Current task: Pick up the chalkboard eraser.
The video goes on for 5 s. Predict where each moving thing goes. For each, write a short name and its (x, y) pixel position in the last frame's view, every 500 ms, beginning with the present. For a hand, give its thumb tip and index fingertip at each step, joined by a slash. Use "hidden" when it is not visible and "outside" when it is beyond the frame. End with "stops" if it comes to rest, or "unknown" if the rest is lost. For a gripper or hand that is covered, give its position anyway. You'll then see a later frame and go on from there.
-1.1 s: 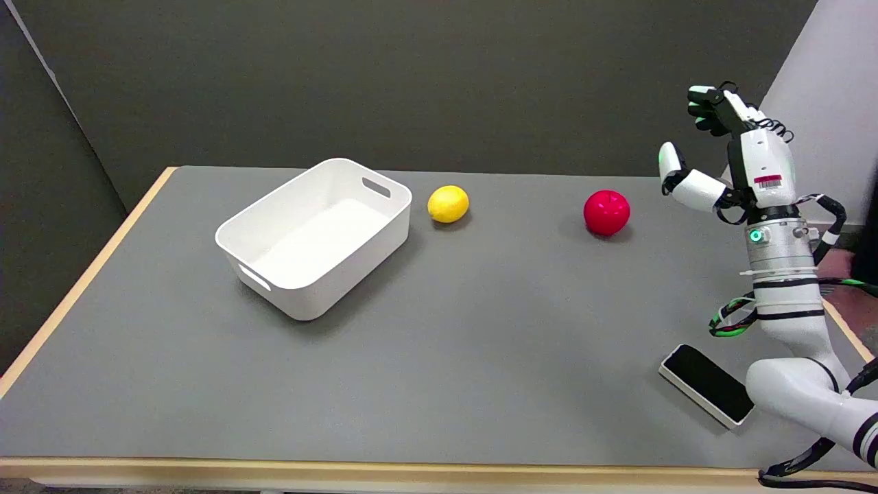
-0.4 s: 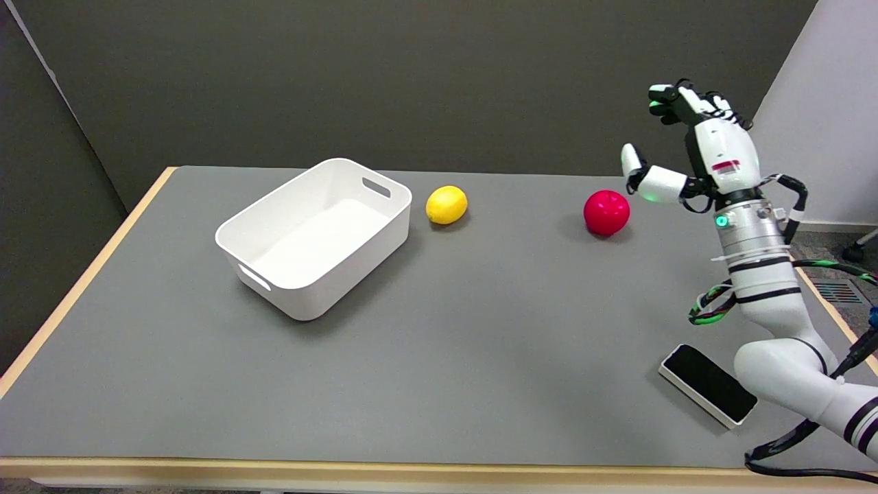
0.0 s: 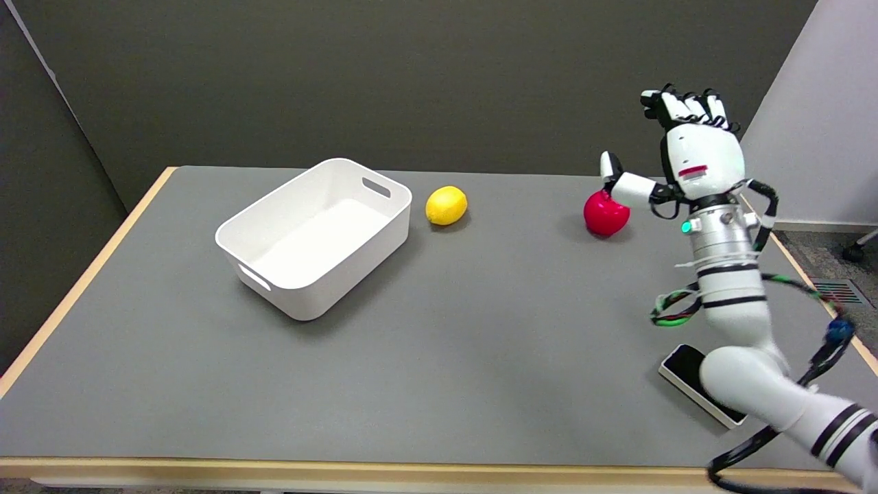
white five-fingered robot hand: (605, 152)/(642, 96) (610, 177)/(679, 121) (613, 233)/(689, 189) (617, 296)/(692, 246) (621, 358)/(696, 302) (640, 366)/(714, 314) (656, 370)/(728, 323) (659, 365)/(725, 325) (652, 360)/(713, 329) (651, 364)/(709, 338) (648, 364)/(703, 342)

